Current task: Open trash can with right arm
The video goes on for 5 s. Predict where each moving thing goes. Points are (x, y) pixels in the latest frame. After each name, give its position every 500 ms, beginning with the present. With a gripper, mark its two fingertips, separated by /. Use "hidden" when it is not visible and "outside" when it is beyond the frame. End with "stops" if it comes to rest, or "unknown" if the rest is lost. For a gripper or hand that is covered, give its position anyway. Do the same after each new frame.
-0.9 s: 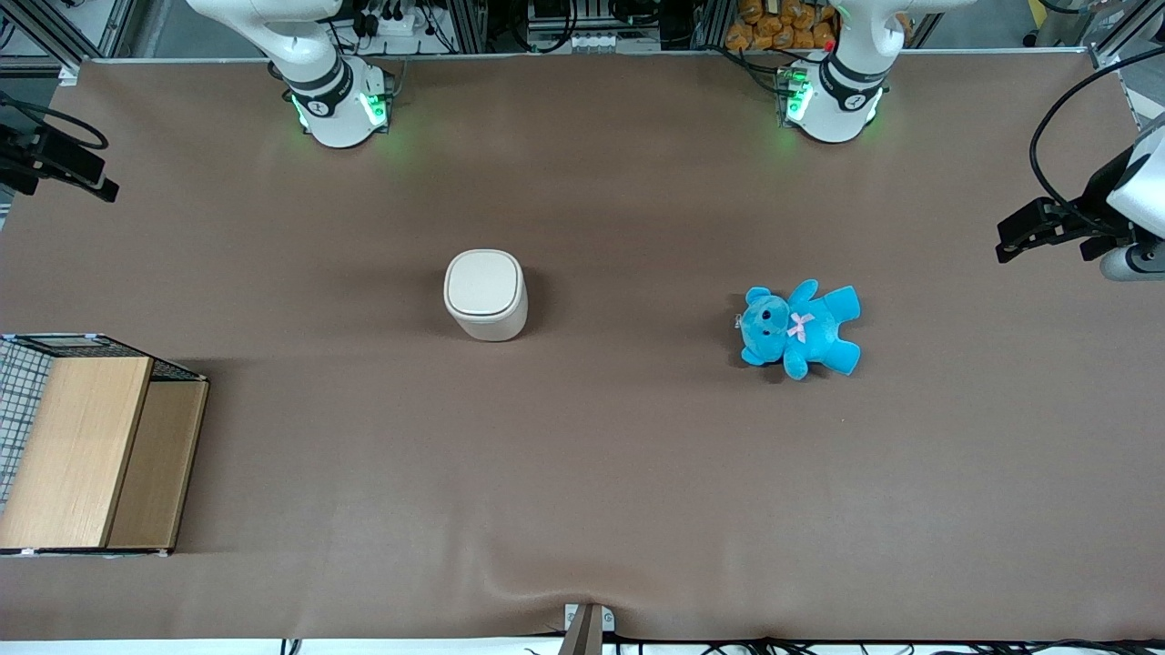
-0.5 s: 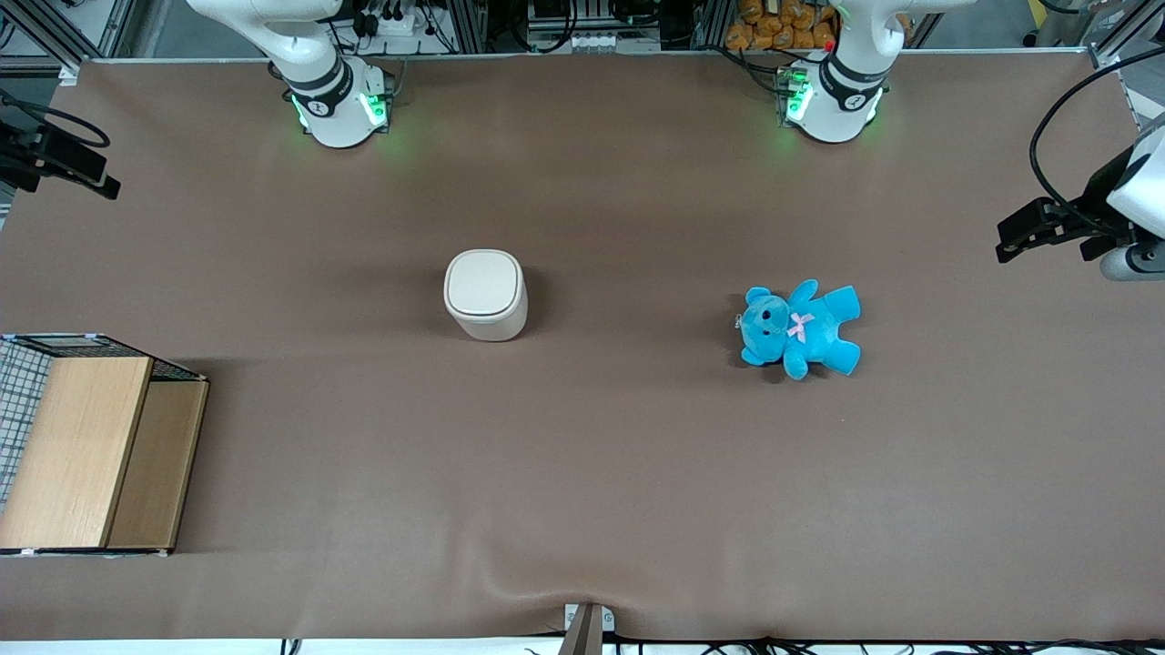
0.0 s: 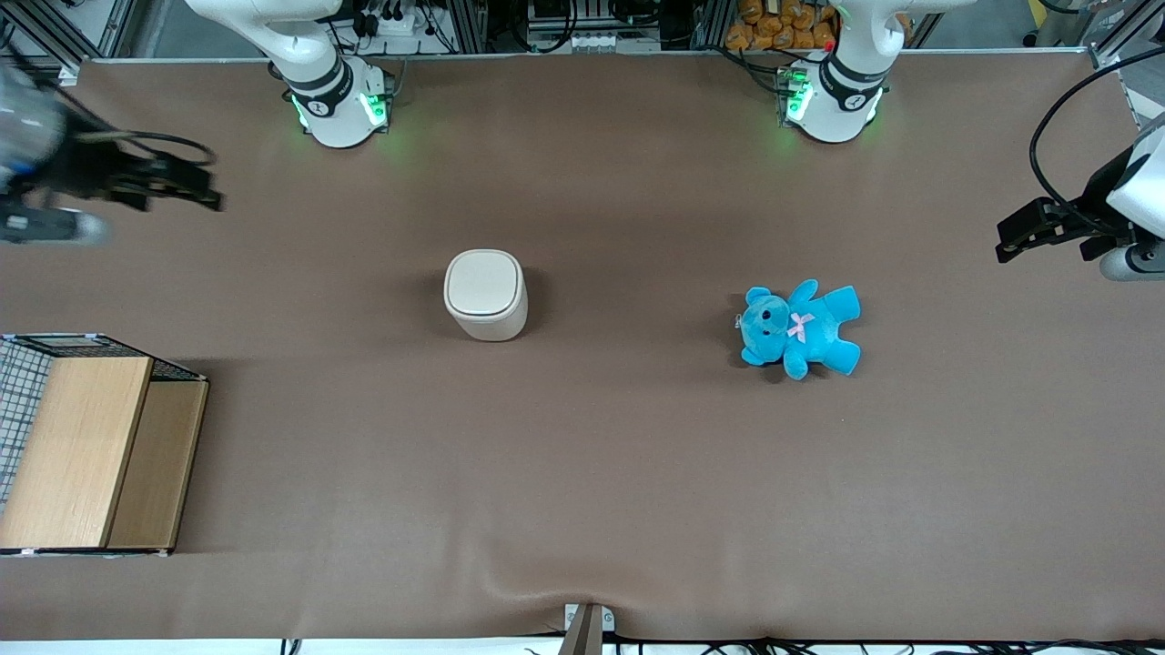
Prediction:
gripper: (151, 204)/(218, 203) (311, 203)/(333, 204) (416, 229)/(416, 229) (457, 272)/(457, 272) (459, 278)/(459, 278) (463, 279)/(463, 279) (465, 267)/(466, 267) (411, 270)/(419, 273) (270, 301)/(321, 312) (123, 287)/(188, 295) (14, 232)/(89, 237)

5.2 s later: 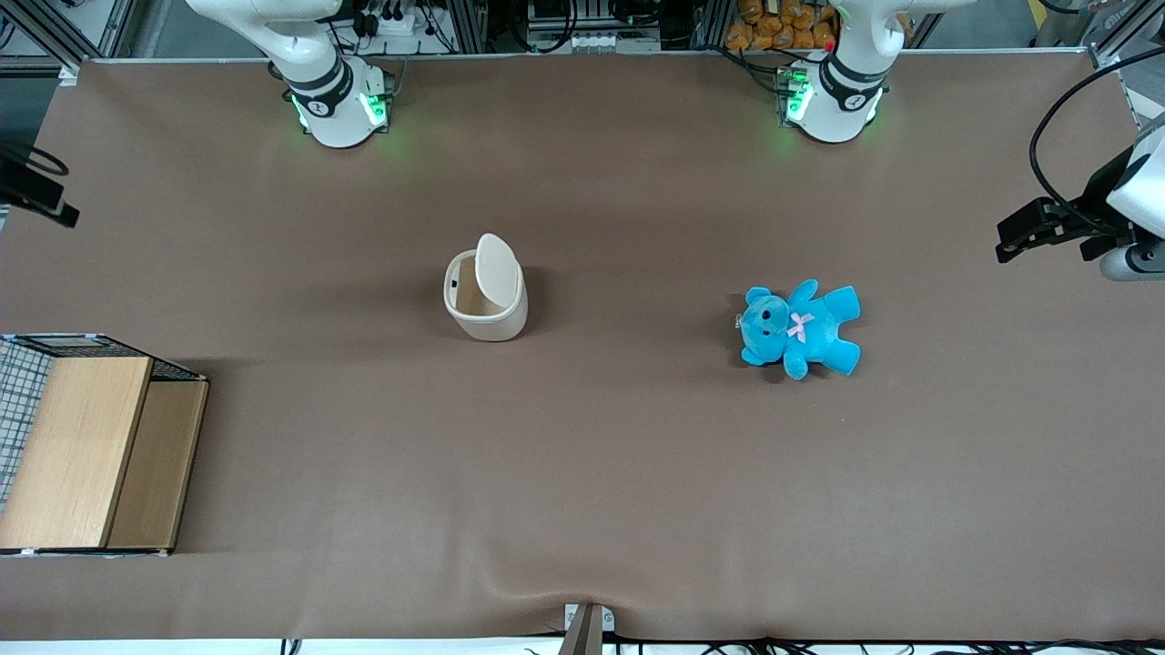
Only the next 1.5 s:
gripper: outside/(74, 222) (2, 189)/(76, 196) outside/(74, 196) outside/(69, 203)

